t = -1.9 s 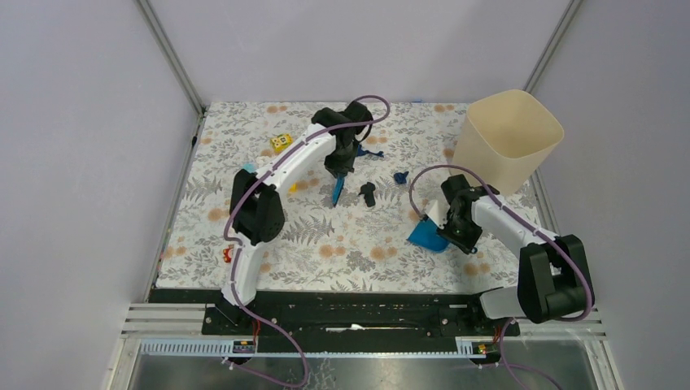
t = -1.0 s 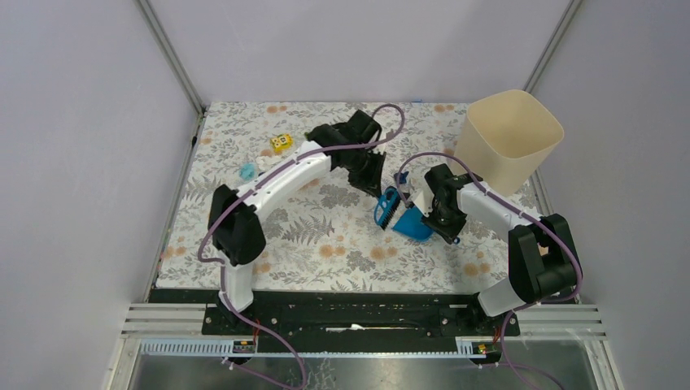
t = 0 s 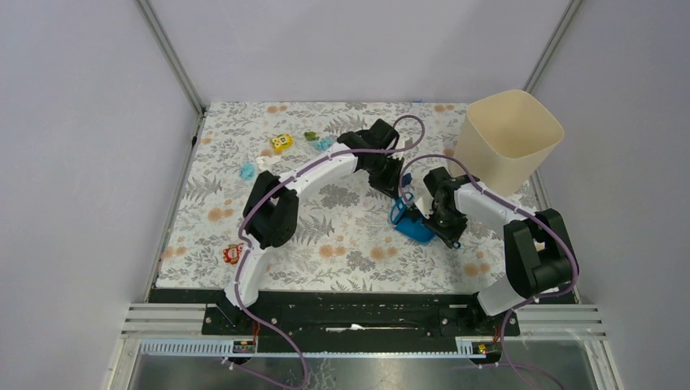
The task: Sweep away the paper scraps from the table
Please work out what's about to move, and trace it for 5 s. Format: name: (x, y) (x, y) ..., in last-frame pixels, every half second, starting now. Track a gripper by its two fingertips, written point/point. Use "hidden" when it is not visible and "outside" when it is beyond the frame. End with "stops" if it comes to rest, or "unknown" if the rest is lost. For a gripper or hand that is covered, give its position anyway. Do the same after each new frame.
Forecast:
blue hand brush: (399, 205) (395, 168) (388, 162) (406, 181) (411, 208) (387, 158) (372, 137) (379, 158) (403, 195) (401, 214) (366, 207)
blue dustpan: (420, 227) (421, 226) (426, 227) (427, 227) (427, 227) (427, 227) (427, 226) (425, 226) (424, 226) (424, 225) (421, 206)
black paper scrap: (415, 218) (423, 228) (429, 231) (430, 232) (430, 232) (430, 231) (430, 231) (429, 231) (428, 230) (428, 228) (426, 211)
dark blue paper scrap: (404, 179) (403, 180) (403, 180) (418, 191) (424, 218) (426, 220) (427, 220) (426, 220) (425, 220) (424, 221) (421, 202)
long dark blue paper scrap: hidden hidden hidden hidden hidden (373, 152) hidden hidden (411, 204) (418, 217) (415, 196)
robot's left gripper: (397, 198)/(397, 198) (390, 169)/(391, 169) (384, 161)/(384, 162) (405, 172)/(406, 172) (408, 201)/(408, 202) (385, 152)/(386, 152) (369, 135)/(369, 136) (368, 150)/(369, 150) (401, 194)/(402, 195) (398, 210)/(398, 210) (369, 183)/(370, 184)

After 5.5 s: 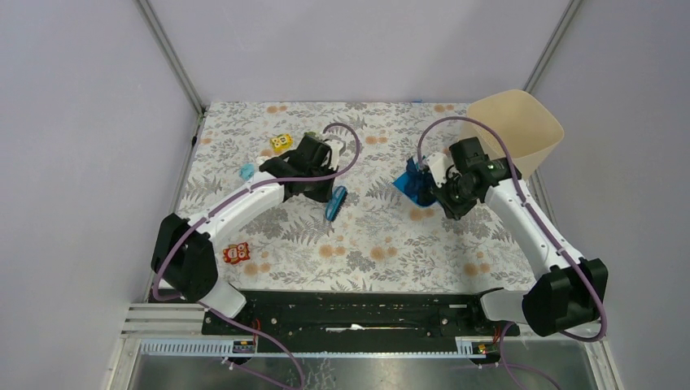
blue hand brush: (333, 200) (328, 189) (327, 183) (326, 181) (324, 180) (324, 180) (323, 181) (322, 179) (316, 147) (315, 122) (310, 149)
blue dustpan: (418, 187) (423, 143) (463, 105) (507, 103) (543, 103) (566, 100) (571, 81) (512, 95) (439, 167) (411, 203) (410, 203)
black paper scrap: (425, 195) (430, 153) (468, 116) (511, 112) hidden hidden hidden hidden hidden hidden hidden
dark blue paper scrap: (418, 184) (424, 141) (464, 105) (506, 104) hidden hidden hidden hidden hidden hidden hidden
long dark blue paper scrap: (413, 175) (421, 129) (460, 98) (503, 100) hidden hidden hidden hidden hidden hidden hidden
light blue paper scrap: hidden (323, 143) (323, 143) (323, 143) (323, 143) (323, 143) (323, 143) (323, 143) (323, 143) (323, 143) (320, 165)
robot's left gripper: (331, 197)/(331, 197) (325, 184)/(325, 184) (322, 178)/(323, 178) (320, 177)/(321, 177) (319, 176)/(319, 176) (318, 176)/(319, 176) (318, 177)/(318, 177) (317, 176)/(318, 176) (310, 158)/(311, 158) (309, 109)/(310, 109) (304, 148)/(305, 147)
robot's right gripper: (448, 216)/(452, 211) (447, 179)/(452, 175) (482, 139)/(488, 136) (540, 136)/(547, 132) (599, 123)/(603, 115) (611, 112)/(613, 104) (624, 96)/(627, 87) (567, 108)/(573, 100) (442, 220)/(445, 214) (432, 242)/(436, 238) (429, 234)/(433, 230)

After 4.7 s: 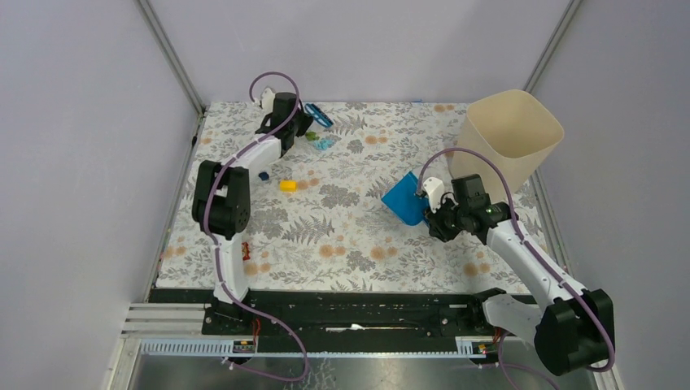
blue hand brush: (316, 116) (306, 172) (303, 185) (301, 174) (297, 171) (297, 173) (299, 176) (318, 185) (341, 193) (337, 183) (298, 152)
blue dustpan: (411, 203) (410, 204) (408, 210) (404, 223) (397, 229) (395, 229) (397, 223) (397, 227) (392, 231) (388, 231) (386, 234)
green paper scrap: (310, 136) hidden hidden (301, 186) (301, 185) (301, 185) (301, 186) (318, 194) (352, 208) (377, 219) (375, 223)
light blue paper scrap: (323, 143) (317, 180) (313, 195) (314, 195) (314, 195) (314, 195) (314, 195) (327, 200) (356, 215) (379, 230) (378, 234)
robot's left gripper: (309, 118)/(310, 117) (299, 173)/(299, 172) (287, 179)/(288, 178) (295, 162)/(296, 162) (298, 160)/(299, 160) (299, 163)/(300, 163) (300, 163)/(301, 164) (316, 175)/(316, 175) (370, 200)/(371, 200) (330, 176)/(331, 176) (263, 155)/(264, 155)
robot's right gripper: (430, 233)/(434, 228) (429, 234)/(433, 230) (429, 236)/(433, 232) (436, 243)/(439, 238) (428, 248)/(434, 232) (433, 252)/(436, 243) (436, 234)/(438, 230) (442, 243)/(444, 238) (432, 244)/(434, 239) (429, 244)/(430, 240) (427, 250)/(428, 245)

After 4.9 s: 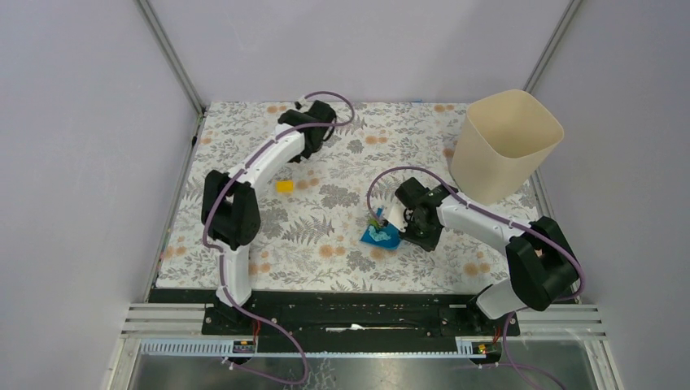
blue hand brush: (302, 151) (280, 159) (287, 164) (336, 175) (366, 216) (340, 188) (321, 158) (320, 160) (332, 186) (375, 209) (384, 170)
blue dustpan: (386, 234) (386, 235) (386, 236) (389, 236) (390, 234) (391, 233) (391, 233) (391, 233) (391, 233) (390, 233) (408, 224)
green paper scrap: (375, 223) (375, 223) (375, 224) (379, 224) (381, 225) (383, 224) (383, 224) (383, 224) (383, 224) (385, 226) (403, 219)
light blue paper scrap: (378, 234) (378, 235) (378, 236) (383, 237) (393, 238) (394, 238) (395, 238) (395, 238) (395, 238) (395, 239) (409, 231)
light blue paper scrap: hidden hidden (293, 169) (342, 178) (381, 225) (387, 231) (387, 231) (387, 231) (387, 231) (390, 233) (404, 226)
white paper scrap: hidden (283, 170) (299, 170) (363, 168) hidden (374, 169) (374, 169) (374, 169) (374, 169) hidden (374, 169)
small navy paper scrap: hidden (268, 176) (282, 177) hidden hidden hidden (294, 179) (297, 180) (333, 193) (377, 220) (401, 219)
robot's left gripper: (270, 156)/(271, 157) (258, 166)/(259, 166) (286, 158)/(287, 159) (343, 169)/(343, 169) (368, 209)/(368, 210) (343, 178)/(344, 179) (302, 159)/(303, 159) (302, 160)/(303, 160) (341, 183)/(342, 183) (380, 209)/(380, 210) (387, 163)/(388, 163)
robot's right gripper: (427, 249)/(429, 245) (428, 253)/(429, 249) (426, 253)/(428, 249) (431, 253)/(433, 248) (434, 253)/(436, 249) (433, 251)/(435, 246) (433, 252)/(435, 247) (433, 253)/(435, 249) (433, 253)/(435, 249) (431, 252)/(433, 247) (445, 249)/(447, 245)

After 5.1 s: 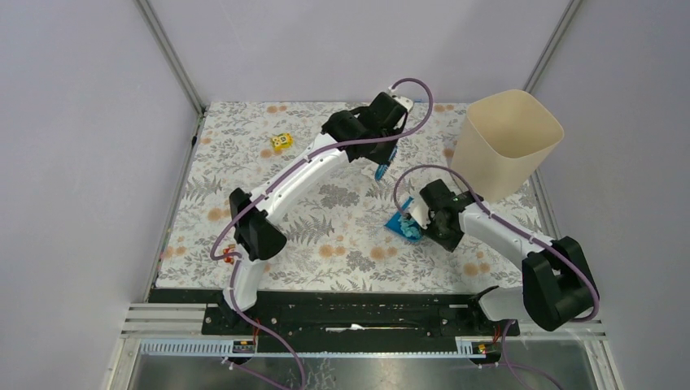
blue hand brush: (384, 163) (373, 158) (385, 177) (399, 196) (361, 162) (333, 177) (335, 177) (338, 179) stops
blue dustpan: (411, 223) (418, 225) (416, 224) (414, 222) (412, 198) (415, 162) (440, 133) (500, 111) (542, 99) (557, 100) (561, 80)
light blue paper scrap: (412, 229) (420, 231) (419, 229) (417, 227) (416, 207) (419, 174) (443, 147) (499, 125) (538, 114) (550, 119) hidden
light blue paper scrap: (406, 224) (415, 225) (414, 225) (413, 224) (411, 204) (414, 171) (439, 144) (495, 122) (534, 111) (543, 115) hidden
white paper scrap: (374, 169) (374, 169) (391, 190) (411, 214) (411, 194) (414, 161) (439, 135) (497, 112) (535, 101) (542, 106) hidden
robot's left gripper: (382, 156)/(383, 156) (361, 155)/(362, 156) (385, 185)/(385, 185) (394, 190)/(395, 191) (351, 151)/(351, 151) (328, 175)/(329, 175) (332, 173)/(332, 173) (334, 175)/(335, 175) stops
robot's right gripper: (449, 249)/(451, 244) (457, 250)/(460, 246) (453, 245)/(456, 241) (451, 246)/(454, 242) (450, 228)/(453, 224) (454, 195)/(457, 191) (481, 169)/(485, 165) (544, 147)/(550, 145) (581, 143)/(587, 139) (623, 118)/(626, 112) (617, 95)/(618, 88)

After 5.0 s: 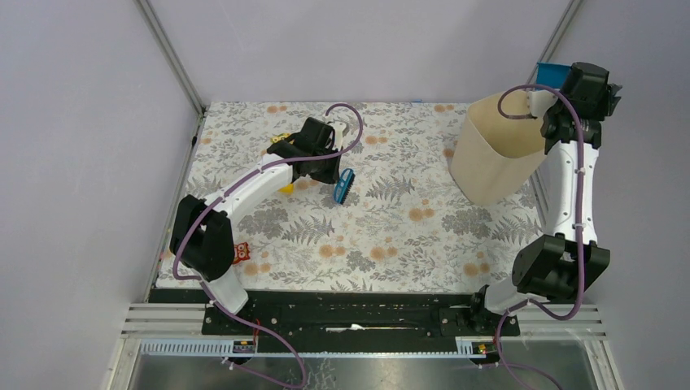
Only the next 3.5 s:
blue hand brush: (341, 183) (342, 184) (348, 177) (343, 189) (348, 218) (362, 224) stops
blue dustpan: (561, 80) (562, 65) (479, 101) (423, 209) (418, 232) stops
robot's left gripper: (337, 179)/(338, 180) (338, 180)/(338, 180) (343, 172)/(343, 172) (333, 196)/(333, 196) (339, 210)/(343, 208) (320, 221)/(338, 215) (309, 171)/(333, 174) (289, 172)/(320, 177)
robot's right gripper: (617, 94)/(618, 88) (618, 83)/(619, 76) (525, 134)/(529, 129) (464, 248)/(465, 243) (451, 257)/(453, 252) (434, 253)/(451, 230) (416, 205)/(442, 192) (413, 166)/(444, 160)

